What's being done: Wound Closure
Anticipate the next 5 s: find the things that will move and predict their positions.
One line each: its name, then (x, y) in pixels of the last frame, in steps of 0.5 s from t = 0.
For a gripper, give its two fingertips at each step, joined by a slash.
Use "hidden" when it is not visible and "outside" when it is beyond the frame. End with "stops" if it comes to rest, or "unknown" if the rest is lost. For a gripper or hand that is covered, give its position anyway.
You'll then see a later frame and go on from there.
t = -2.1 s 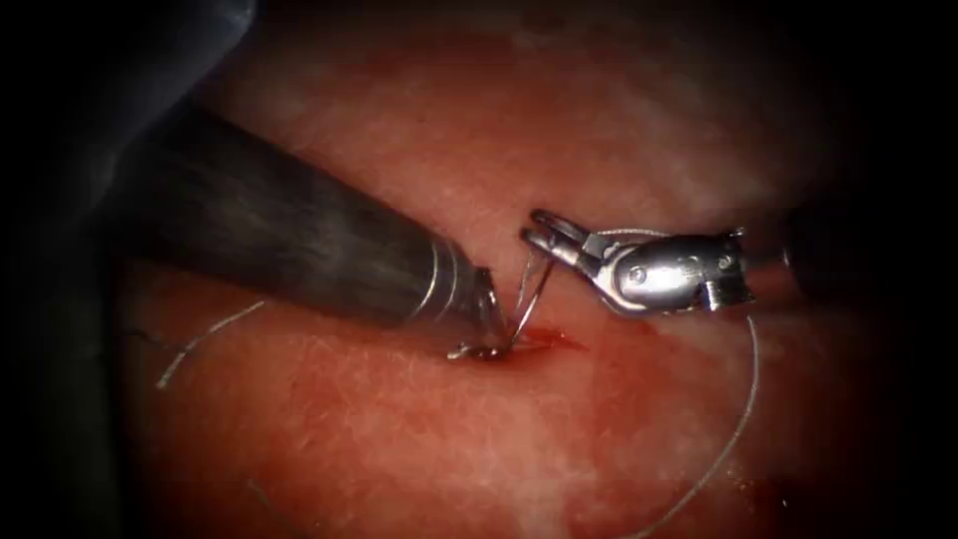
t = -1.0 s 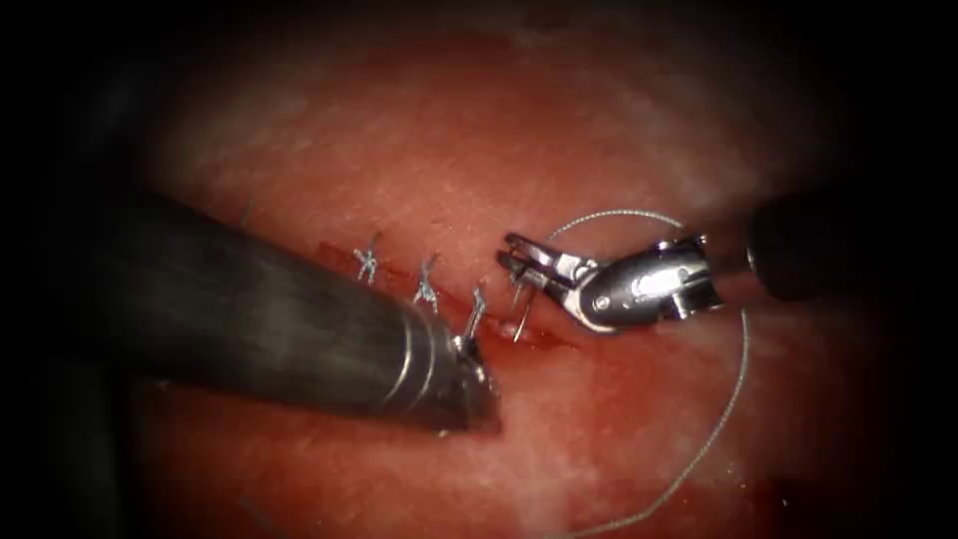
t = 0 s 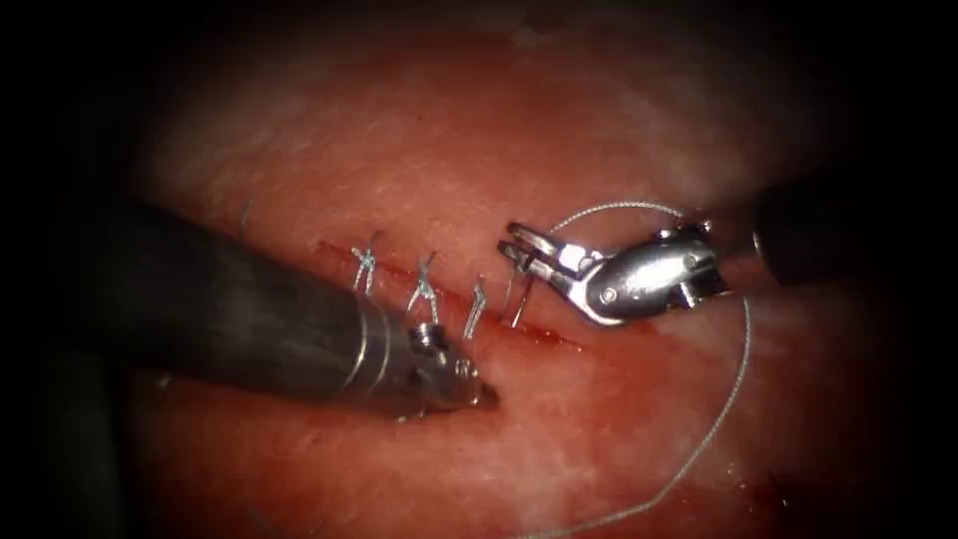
curved suture needle: (516, 320) (514, 322) (512, 323) (509, 328) (505, 334) (497, 350) (489, 375) (499, 359) (512, 332) (510, 332) (509, 344)
left gripper: (498, 397)/(495, 404) (492, 398)/(489, 406) (486, 400)/(483, 407) (484, 399)/(481, 407) (484, 398)/(481, 406) (482, 399)/(479, 406) (476, 387)/(473, 393) (482, 372)/(473, 401) (491, 356)/(474, 415) (522, 364)/(506, 413) (522, 389)/(519, 409)
right gripper: (509, 226)/(498, 247) (509, 228)/(500, 248) (509, 230)/(501, 250) (504, 236)/(497, 256) (498, 243)/(492, 264) (485, 268)/(478, 293) (486, 297)/(473, 345) (521, 285)/(507, 339) (564, 264)/(551, 319) stops

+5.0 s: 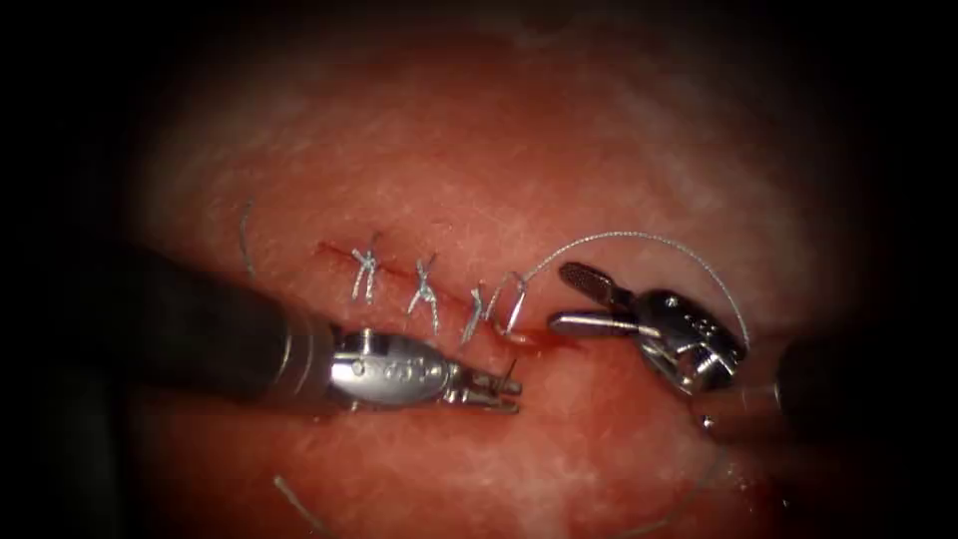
curved suture needle: (509, 344) (510, 406) (498, 449) (479, 417) (476, 425) (467, 431) (389, 365) (273, 264) (225, 204) (222, 197) (217, 190)
suture thread: (681, 427) (681, 427) (679, 423) (675, 415) (674, 412) (674, 412) (629, 400) (534, 367) (494, 344) (494, 347) (479, 352)
left gripper: (522, 389)/(519, 409) (534, 454)/(531, 476) (532, 501)/(528, 524) (512, 478)/(509, 504) (512, 492)/(507, 517) (495, 501)/(489, 528) (401, 430)/(397, 462) (286, 309)/(284, 339) (238, 240)/(240, 267) (236, 233)/(237, 260) (233, 225)/(235, 250)
right gripper: (561, 269)/(548, 322) (560, 271)/(547, 326) (556, 286)/(542, 343) (545, 315)/(530, 380) (516, 325)/(502, 383) (494, 341)/(486, 373) (458, 402)/(456, 413) (420, 416)/(407, 460) (468, 343)/(440, 425) (481, 349)/(464, 396) (476, 381)/(469, 401)

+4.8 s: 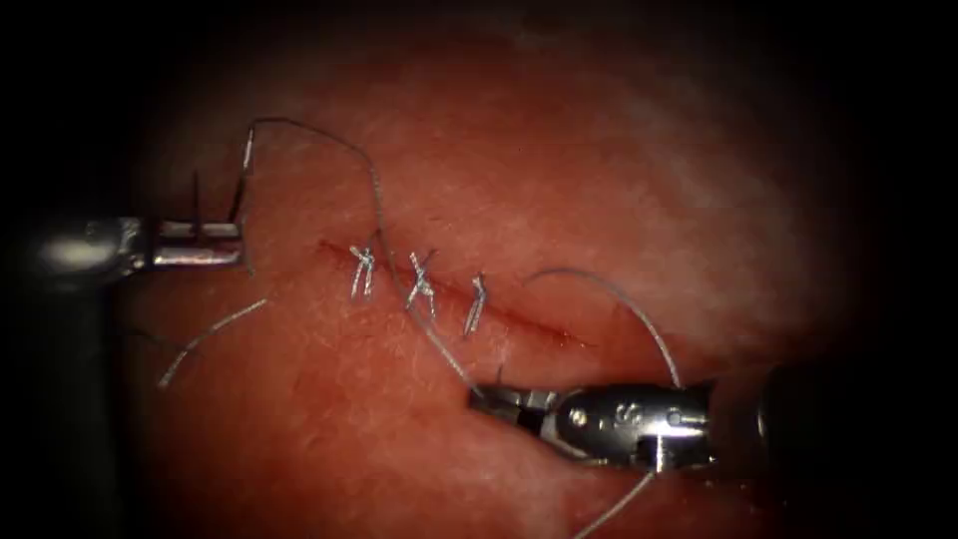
curved suture needle: (225, 195) (206, 183) (188, 172) (183, 169) (189, 170) (188, 169) (189, 169) (194, 171) (198, 172) (202, 174) (205, 174)
suture thread: (494, 352) (457, 352) (419, 352) (404, 346) (386, 343) (347, 344) (329, 342) (329, 339) (329, 337) (329, 352) (319, 352)
left gripper: (241, 231)/(242, 256) (222, 216)/(223, 240) (202, 201)/(204, 224) (196, 196)/(198, 220) (202, 199)/(204, 224) (202, 198)/(204, 222) (204, 198)/(206, 222) (211, 201)/(213, 226) (216, 204)/(219, 229) (220, 207)/(223, 231) (223, 207)/(226, 232)
right gripper: (472, 391)/(469, 401) (483, 365)/(469, 402) (494, 340)/(469, 402) (488, 364)/(474, 400) (424, 447)/(420, 458) (445, 417)/(425, 472) (481, 381)/(457, 445) (474, 396)/(461, 431) (461, 418)/(458, 428) (446, 448)/(443, 460) (583, 361)/(562, 427)

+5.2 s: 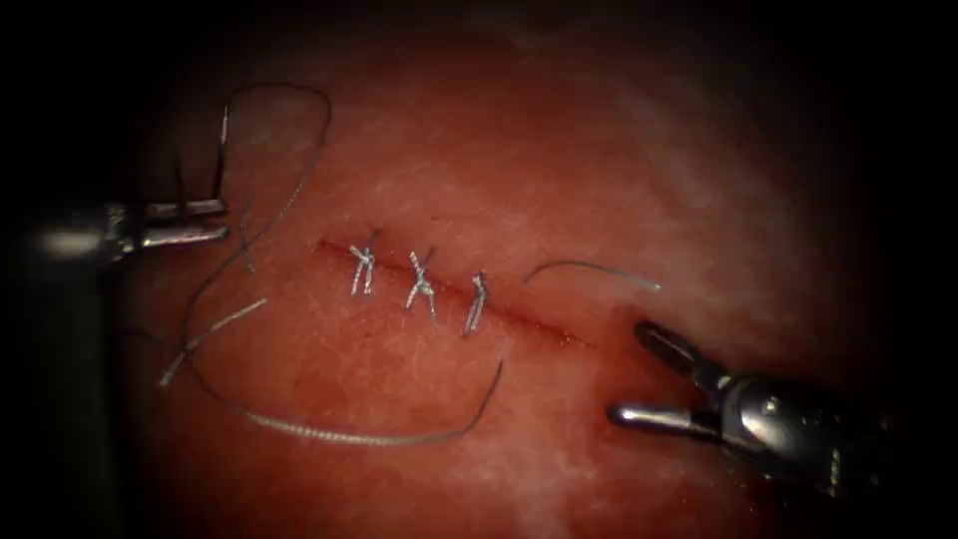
curved suture needle: (207, 174) (213, 180) (214, 180) (222, 182) (230, 184) (287, 210) (254, 195) (195, 287) stops
suture thread: (314, 352) (314, 352) (314, 352) (314, 350) (314, 347) (359, 337) (329, 332) (307, 359) stops
left gripper: (225, 207)/(228, 232) (232, 211)/(235, 237) (233, 213)/(237, 237) (241, 216)/(243, 240) (249, 219)/(250, 243) (289, 180)/(302, 266) (204, 117)/(233, 234) outside (187, 97)/(217, 157) (226, 84)/(247, 150) (283, 124)/(281, 150)
right gripper: (638, 326)/(609, 413) (617, 266)/(587, 322) (597, 253)/(578, 293) (596, 257)/(573, 305) (594, 260)/(567, 316) (578, 347)/(548, 412) (573, 349)/(543, 413) (570, 355)/(542, 421) (564, 367)/(534, 434) (554, 374)/(525, 440) (549, 373)/(521, 440)

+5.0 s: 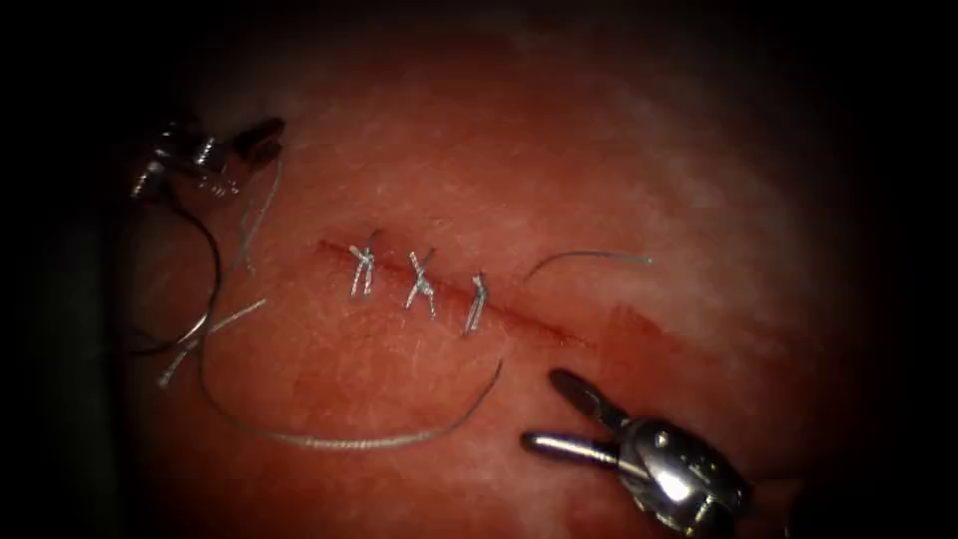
curved suture needle: (195, 289) (193, 283) (191, 276) (193, 271) (203, 266) (204, 267) (206, 269) (231, 277) (219, 287) (244, 319) (239, 317)
suture thread: (307, 352) (313, 343) (318, 335) (322, 329) (325, 329) (333, 329) (341, 329) (384, 335) (434, 307) (442, 307) (452, 307)
left gripper: (283, 124)/(281, 150) (297, 150)/(291, 177) (311, 176)/(301, 204) (303, 204)/(287, 243) (298, 245)/(283, 278) (304, 258)/(295, 277) (292, 275)/(287, 291) (360, 289)/(360, 304) (445, 229)/(445, 246) (467, 243)/(469, 256) (473, 255)/(476, 268)
right gripper: (549, 373)/(521, 440) (547, 373)/(518, 440) (545, 373)/(515, 439) (542, 373)/(513, 439) (541, 373)/(513, 439) (551, 367)/(522, 434) (576, 353)/(548, 422) (522, 337)/(512, 363) (421, 376)/(418, 388) (377, 380)/(374, 394) (370, 364)/(367, 377)

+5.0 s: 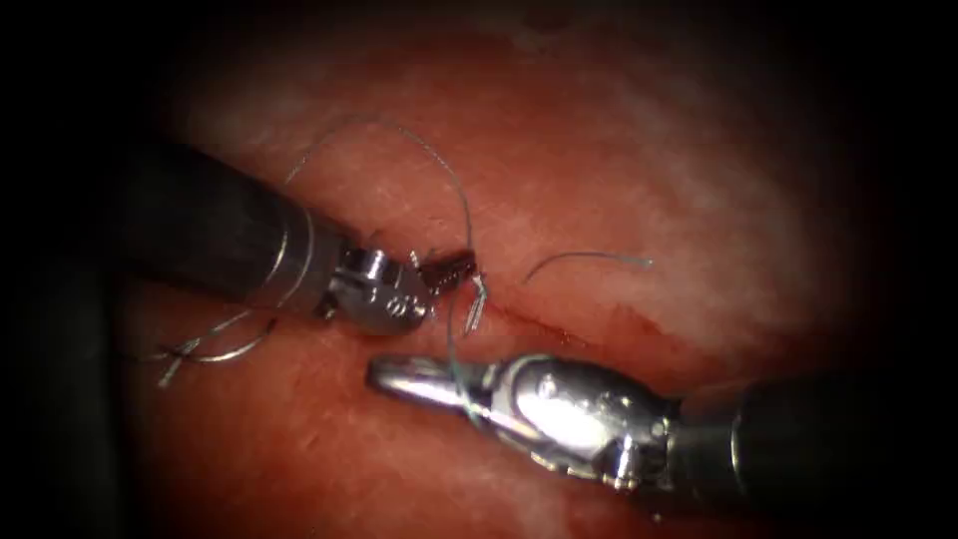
curved suture needle: (239, 317) (239, 300) (230, 296) (237, 293) (231, 301) (216, 316) (232, 307) (246, 289) stops
suture thread: (452, 307) (455, 302) (457, 307) (462, 291) (471, 291) (483, 302) (483, 302) (481, 299) (482, 307) (479, 329) (494, 314)
left gripper: (473, 255)/(476, 268) (453, 328)/(457, 341) (442, 377)/(448, 391) (456, 283)/(463, 297) (471, 256)/(478, 269) (489, 274)/(492, 287) (477, 311)/(480, 323) (463, 355)/(465, 368) (463, 382)/(465, 396) (440, 424)/(445, 437) (481, 389)/(486, 406)
right gripper: (370, 364)/(367, 377) (477, 255)/(438, 311) (521, 220)/(469, 287) (465, 282)/(424, 357) (429, 333)/(403, 407) (405, 376)/(400, 443) (421, 360)/(420, 427) (463, 318)/(456, 381) (528, 296)/(514, 349) (567, 279)/(549, 319) (579, 258)/(558, 290)

